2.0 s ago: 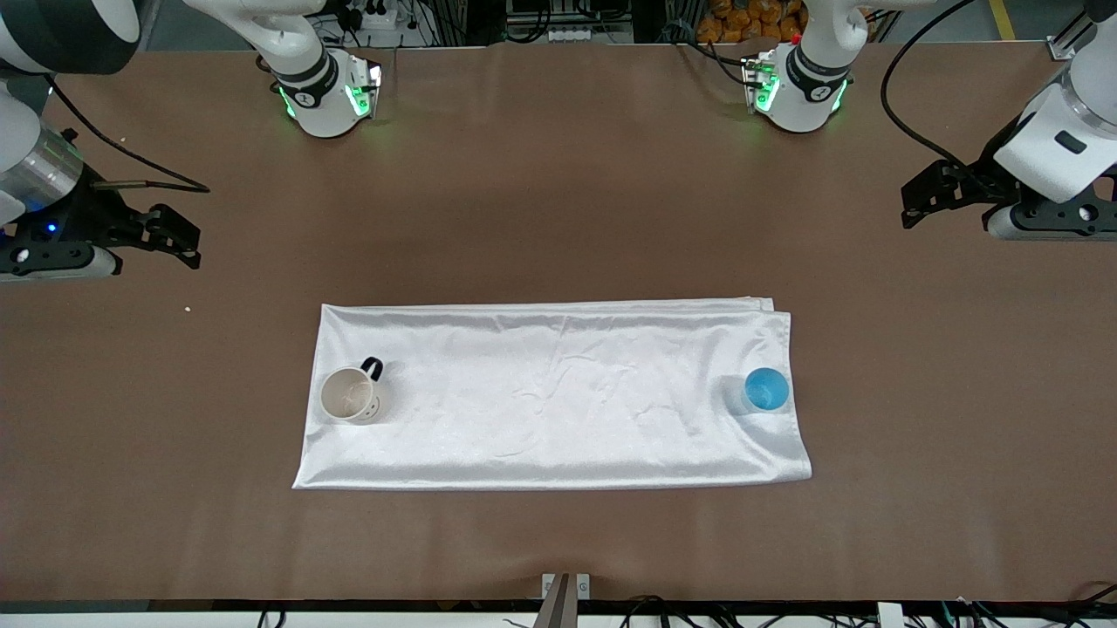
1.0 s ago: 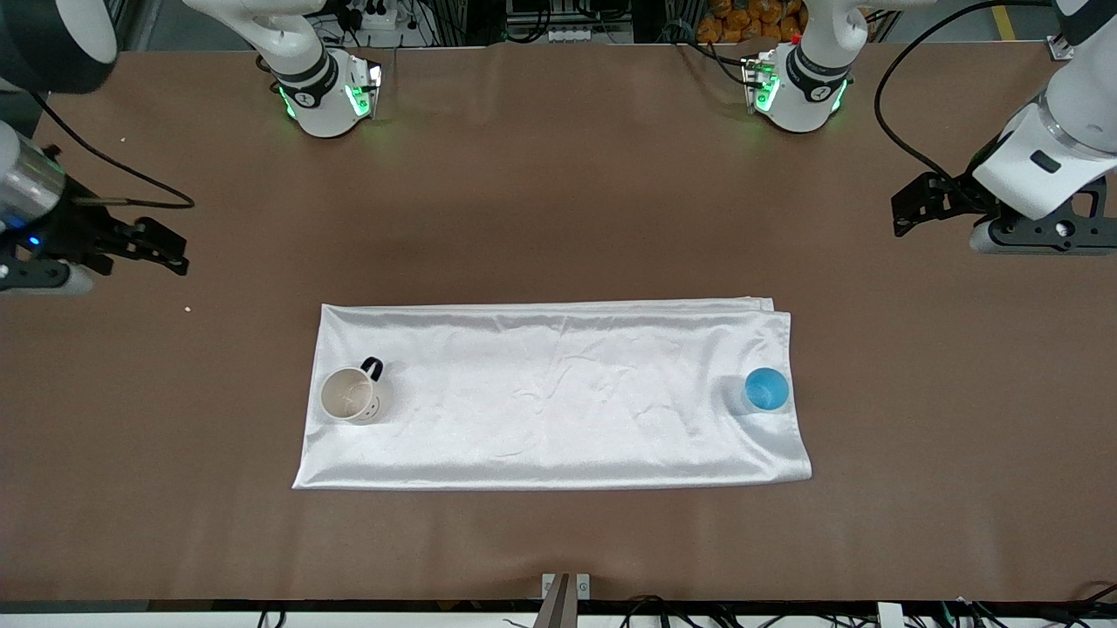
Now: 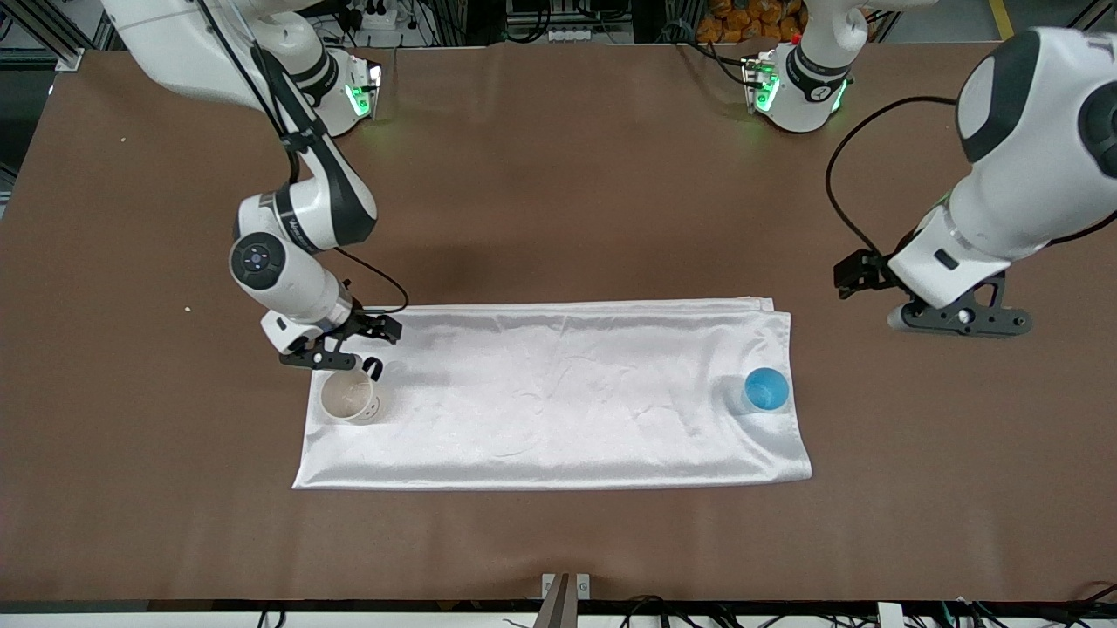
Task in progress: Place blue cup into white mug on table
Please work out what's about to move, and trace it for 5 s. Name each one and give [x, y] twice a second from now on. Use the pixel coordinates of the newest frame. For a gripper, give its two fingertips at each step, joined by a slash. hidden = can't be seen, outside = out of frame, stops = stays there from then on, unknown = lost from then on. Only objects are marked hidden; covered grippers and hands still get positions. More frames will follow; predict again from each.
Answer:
white mug with black handle: [353, 394] [353, 394] [349, 398] [347, 405] [346, 408] [356, 407] [392, 390] [452, 354] [513, 305] [531, 278] [549, 252]
robot's left gripper: [843, 294]/[910, 299] [808, 341]/[869, 346] [785, 360]/[842, 366] [775, 364]/[831, 371] [746, 372]/[799, 381] [734, 378]/[785, 387] [726, 379]/[776, 389] [734, 383]/[760, 388] [752, 387]/[754, 388] [761, 393]/[763, 394] [784, 398]/[786, 398]
robot's right gripper: [346, 335]/[392, 339] [349, 365]/[393, 370] [326, 379]/[370, 382] [343, 382]/[364, 383] [352, 384]/[357, 384] [357, 383]/[362, 383] [399, 366]/[404, 367] [459, 333]/[464, 334] [534, 276]/[538, 277] [564, 239]/[568, 240] [576, 215]/[580, 216]

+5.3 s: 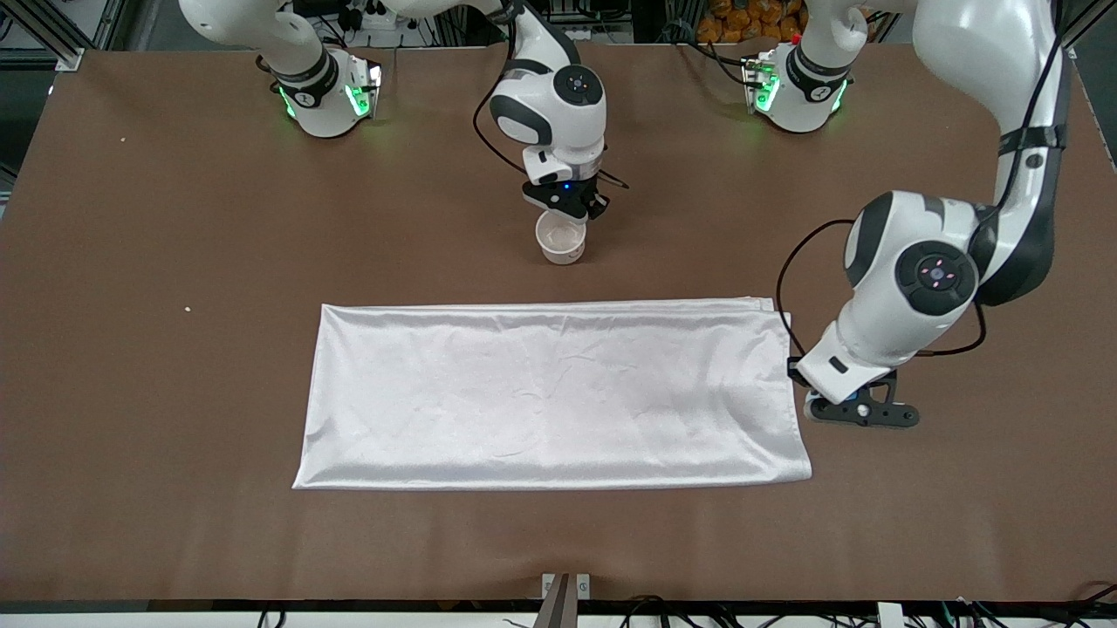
blue cup: hidden [854, 356] [838, 312] [766, 289] [687, 265] [614, 235] [566, 220] [561, 227] stops
robot's left gripper: [814, 390]/[816, 390] [852, 333]/[855, 333] [828, 294]/[831, 295] [755, 273]/[757, 273] [663, 249]/[666, 249] [577, 221]/[579, 221] [544, 215]/[545, 215] [541, 219]/[543, 219] [523, 221]/[555, 222] [528, 230]/[580, 228] [603, 259]/[662, 246]
robot's right gripper: [574, 215]/[577, 217] [556, 206]/[582, 220] [549, 188]/[588, 209] [482, 232]/[527, 250] [358, 310]/[406, 321] [291, 349]/[338, 355] [283, 341]/[331, 346] [246, 285]/[300, 289] [196, 263]/[254, 264] [139, 259]/[201, 260] [159, 291]/[219, 291]

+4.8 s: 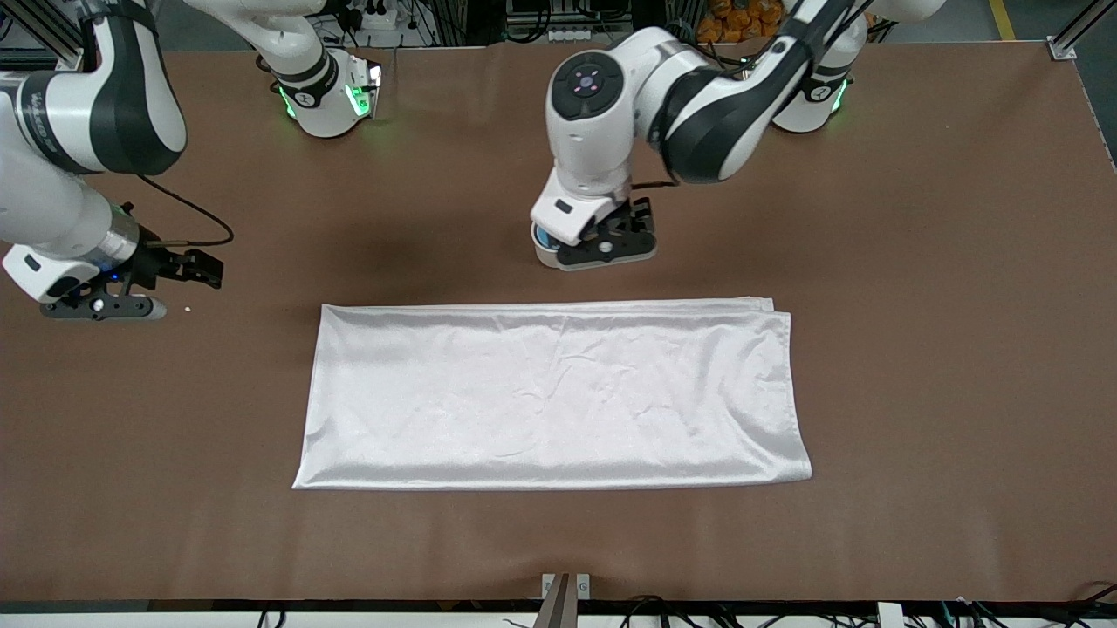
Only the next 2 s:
robot's left gripper: [572, 250]/[628, 241] [659, 267]/[722, 257] [767, 252]/[836, 245] [853, 228]/[923, 220] [879, 227]/[951, 223]
robot's right gripper: [157, 283]/[216, 283] [129, 284]/[193, 284] [99, 264]/[169, 260] [92, 239]/[165, 235] [92, 237]/[165, 232]

